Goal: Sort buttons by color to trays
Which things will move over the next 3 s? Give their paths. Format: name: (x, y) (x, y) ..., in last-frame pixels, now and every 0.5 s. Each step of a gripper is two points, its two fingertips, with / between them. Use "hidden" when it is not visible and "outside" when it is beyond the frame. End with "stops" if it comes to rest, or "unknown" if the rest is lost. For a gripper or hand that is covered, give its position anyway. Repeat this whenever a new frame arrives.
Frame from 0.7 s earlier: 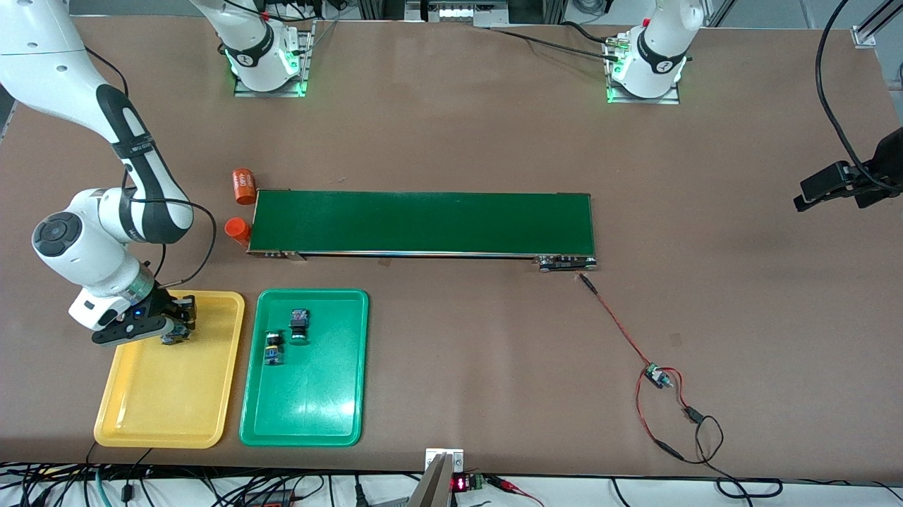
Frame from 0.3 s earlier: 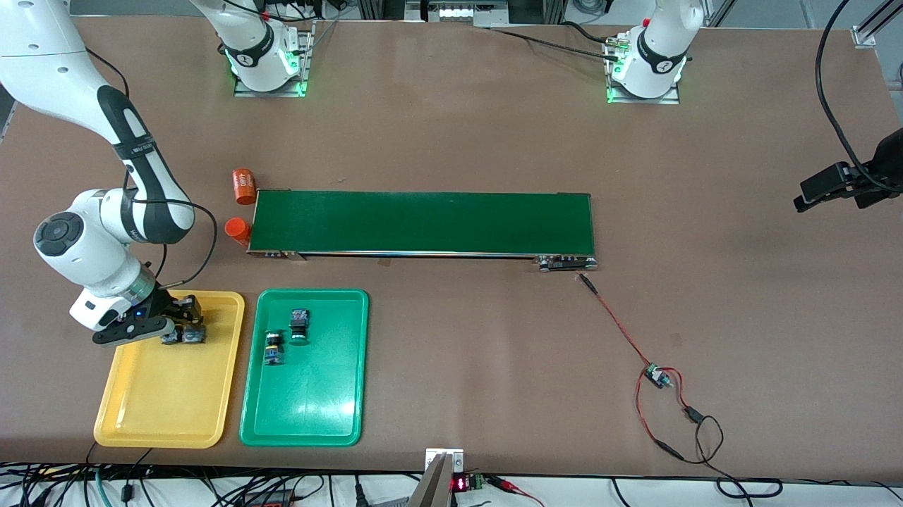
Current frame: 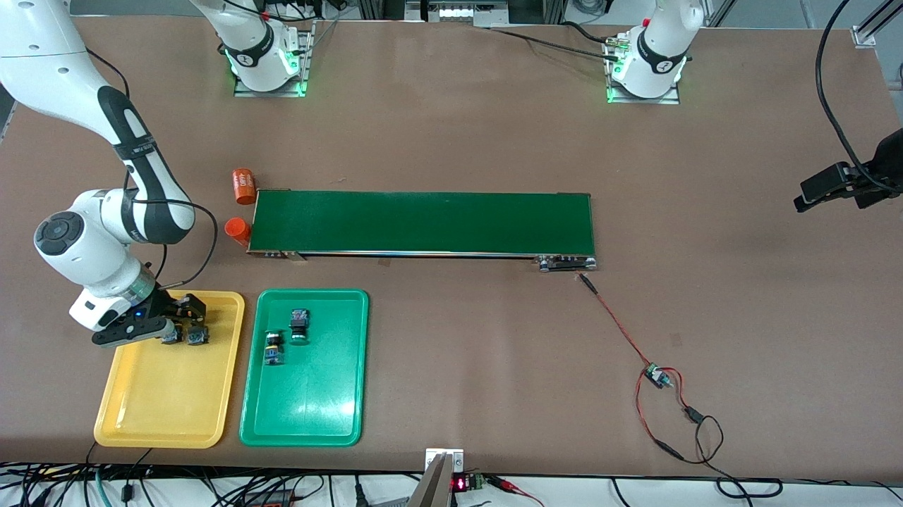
robot's left gripper: (798, 207)/(854, 204) (798, 207)/(854, 204) (787, 206)/(844, 204) stops
robot's right gripper: (159, 335)/(199, 326) (138, 313)/(182, 307) (109, 254)/(159, 252) (84, 193)/(140, 195) (52, 146)/(113, 151) (64, 151)/(123, 156) (75, 159)/(132, 163)

